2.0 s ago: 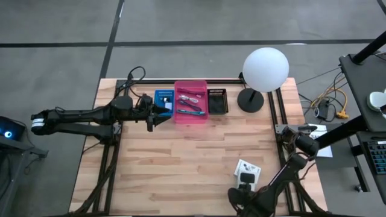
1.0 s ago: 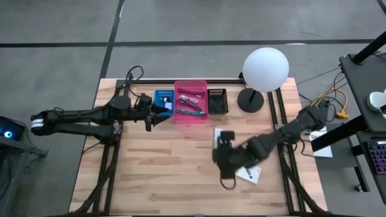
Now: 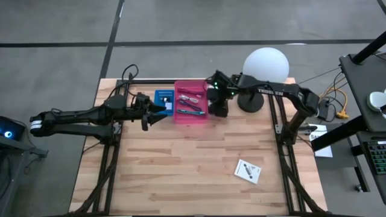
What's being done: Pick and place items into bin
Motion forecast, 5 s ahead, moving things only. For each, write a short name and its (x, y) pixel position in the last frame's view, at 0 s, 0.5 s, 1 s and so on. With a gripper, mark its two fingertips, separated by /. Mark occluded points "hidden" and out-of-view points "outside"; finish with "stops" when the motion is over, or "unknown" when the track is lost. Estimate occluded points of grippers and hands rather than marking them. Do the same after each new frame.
robot's right gripper: (210, 106)/(210, 104) (211, 107)/(211, 105) (212, 108)/(212, 106) (212, 109)/(212, 103) (210, 106)/(211, 100) (205, 113)/(206, 108) (210, 140)/(211, 134) (218, 166)/(218, 160) (233, 186)/(232, 175) (249, 177)/(252, 166) (249, 174)/(252, 165)

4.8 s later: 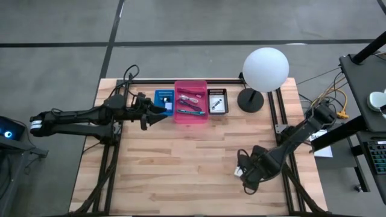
white adapter box: (247, 172) (247, 172) (247, 172) (246, 172) (244, 173) (245, 174) (239, 165) (229, 136) (220, 110) (215, 102) (217, 98)
robot's right gripper: (248, 175)/(251, 165) (253, 172)/(255, 164) (254, 169)/(256, 161) (253, 167)/(256, 160) (250, 170)/(252, 162) (252, 170)/(252, 169) (247, 165)/(247, 165) (229, 141)/(229, 141) (225, 111)/(225, 111) (221, 106)/(221, 106) (223, 101)/(223, 101)

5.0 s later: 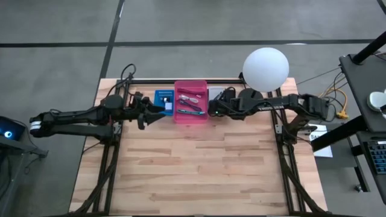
robot's left gripper: (165, 109)/(165, 114) (164, 109)/(164, 114) (164, 109)/(164, 114) (164, 109)/(164, 114) (165, 110)/(164, 115) (158, 103)/(156, 111) (159, 112)/(159, 112) (160, 118)/(160, 118) (152, 120)/(152, 120) (149, 119)/(149, 119) (152, 125)/(152, 125)
robot's right gripper: (223, 101)/(223, 101) (224, 101)/(224, 101) (223, 100)/(223, 100) (220, 102)/(222, 102) (194, 131)/(194, 129) (224, 132)/(224, 130) (247, 125)/(247, 124) (249, 126)/(249, 125) (255, 120)/(255, 120) (249, 123)/(249, 123) (246, 128)/(246, 128)

